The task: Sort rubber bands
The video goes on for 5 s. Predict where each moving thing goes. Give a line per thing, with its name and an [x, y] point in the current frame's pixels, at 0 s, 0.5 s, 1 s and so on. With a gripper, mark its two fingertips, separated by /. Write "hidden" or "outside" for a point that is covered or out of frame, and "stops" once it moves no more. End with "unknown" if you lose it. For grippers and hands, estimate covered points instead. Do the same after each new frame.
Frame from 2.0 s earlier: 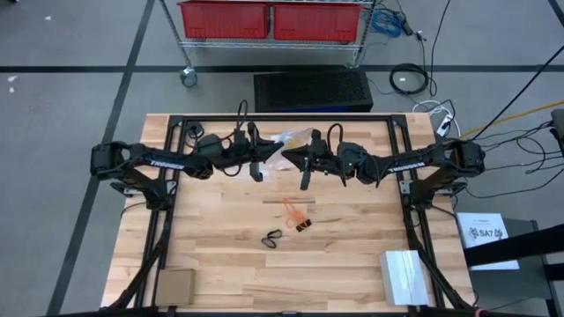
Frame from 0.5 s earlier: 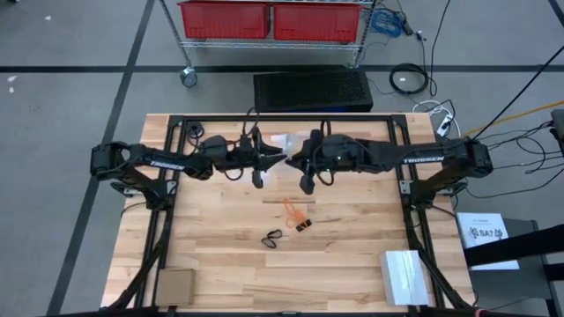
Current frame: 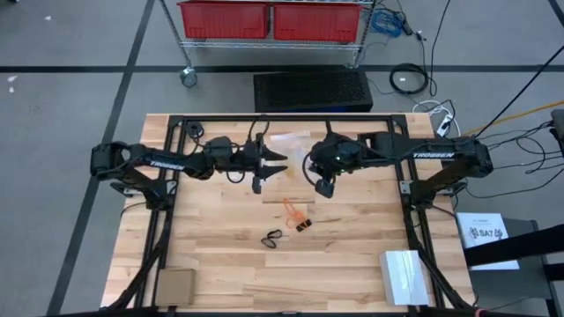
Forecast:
clear bag with yellow rubber bands: [293, 169] [304, 173] [305, 176] [306, 178] [306, 178] [306, 178] [305, 178] [304, 178] [301, 177] [301, 175] [301, 171]
robot's left gripper: [287, 158]/[287, 167] [290, 161]/[289, 170] [290, 166]/[288, 175] [294, 168]/[292, 177] [299, 174]/[297, 182] [300, 168]/[299, 176] [301, 172]/[301, 173] [299, 174]/[299, 174] [299, 173]/[299, 173] [300, 169]/[300, 169] [296, 159]/[296, 159]
robot's right gripper: [309, 169]/[309, 169] [318, 178]/[318, 178] [317, 185]/[317, 185] [317, 185]/[317, 185] [318, 185]/[318, 185] [318, 185]/[318, 185] [318, 186]/[318, 186] [314, 186]/[315, 180] [305, 176]/[307, 169] [306, 174]/[306, 173] [312, 175]/[312, 175]

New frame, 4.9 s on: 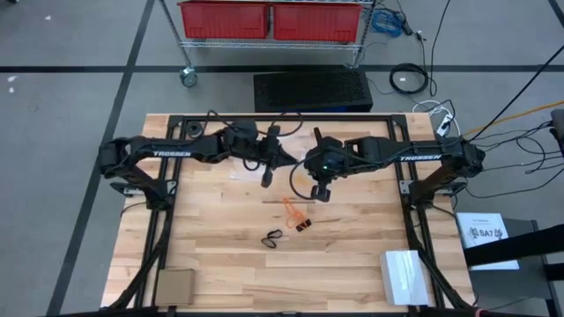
clear bag with yellow rubber bands: [301, 172] [301, 167] [301, 167] [301, 167] [303, 166] [324, 175] [341, 191] [344, 208] [340, 217] stops
robot's left gripper: [297, 161]/[297, 161] [293, 154]/[293, 154] [292, 155]/[292, 155] [292, 155]/[292, 155] [293, 155]/[293, 155] [313, 164]/[313, 164] [339, 180]/[339, 180] [342, 184]/[342, 187] [325, 156]/[325, 164] [288, 152]/[288, 153] [261, 154]/[261, 155]
robot's right gripper: [310, 175]/[310, 174] [317, 176]/[318, 176] [325, 178]/[325, 177] [328, 180]/[329, 177] [329, 183]/[332, 173] [344, 193]/[347, 184] [356, 197]/[361, 189] [358, 200]/[362, 191] [349, 199]/[353, 191] [320, 183]/[321, 177] [305, 171]/[306, 163]

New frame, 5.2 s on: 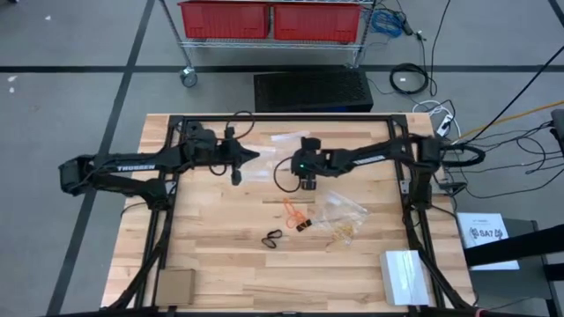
clear zip bag: [292, 151] [292, 148] [294, 157] [297, 166] [298, 168] stops
robot's left gripper: [259, 155]/[259, 155] [258, 155]/[258, 155] [259, 152]/[260, 153] [268, 171]/[268, 175] [279, 170]/[278, 179] [281, 169]/[281, 170] stops
robot's right gripper: [300, 168]/[301, 158] [300, 161]/[300, 158] [303, 170]/[303, 170] [303, 176]/[303, 176] [304, 175]/[304, 175] [303, 175]/[303, 175] [289, 173]/[291, 167] [281, 173]/[282, 166] [289, 173]/[289, 172] [306, 182]/[307, 182] [319, 188]/[319, 187]

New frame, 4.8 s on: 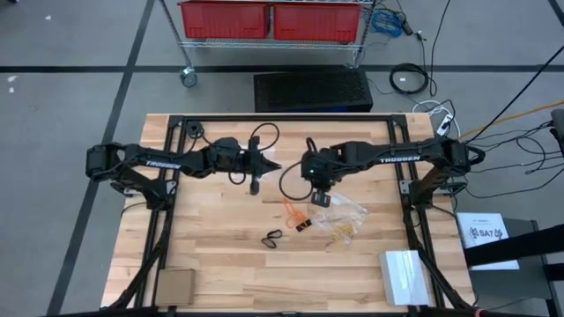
robot's right gripper: [315, 186]/[315, 185] [320, 189]/[321, 187] [314, 184]/[316, 177] [300, 167]/[300, 167] [292, 173]/[292, 173] [292, 165]/[292, 165] [285, 171]/[285, 171] [282, 174]/[285, 164] [287, 172]/[289, 161] [301, 209]/[303, 198] [298, 212]/[301, 202]

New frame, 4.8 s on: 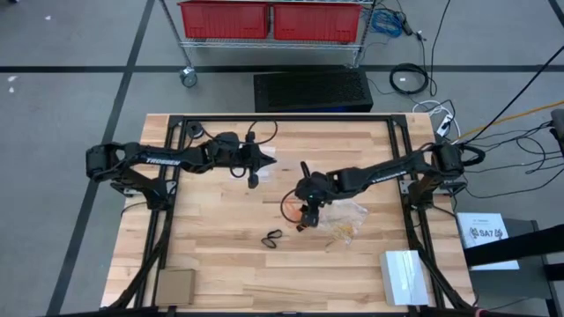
orange rubber band: [300, 218] [298, 216] [294, 210] [290, 204] [291, 207] [290, 206] hidden [292, 156] [292, 154] [292, 154] [293, 164]
orange rubber band: [293, 220] [293, 219] [290, 214] [285, 210] [283, 214] [281, 218] stops
robot's right gripper: [300, 210]/[303, 200] [298, 217]/[300, 208] [296, 209]/[297, 209] [296, 205]/[296, 204] [299, 207]/[300, 199] [297, 208]/[299, 201] [295, 197]/[295, 197] [295, 150]/[295, 150] [294, 151]/[294, 151] [295, 151]/[295, 151] [296, 161]/[296, 161]

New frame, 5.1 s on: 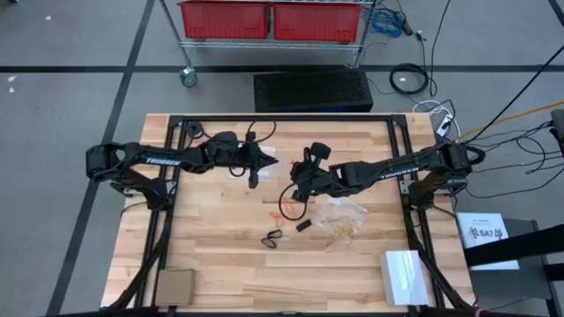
robot's right gripper: [295, 164]/[295, 164] [292, 167]/[292, 167] [292, 176]/[294, 167] [292, 205]/[296, 194] [287, 211]/[291, 201] [291, 203]/[291, 203] [289, 163]/[289, 163] [288, 162]/[288, 162] [288, 159]/[288, 159] [288, 158]/[289, 155] [290, 159]/[291, 152]

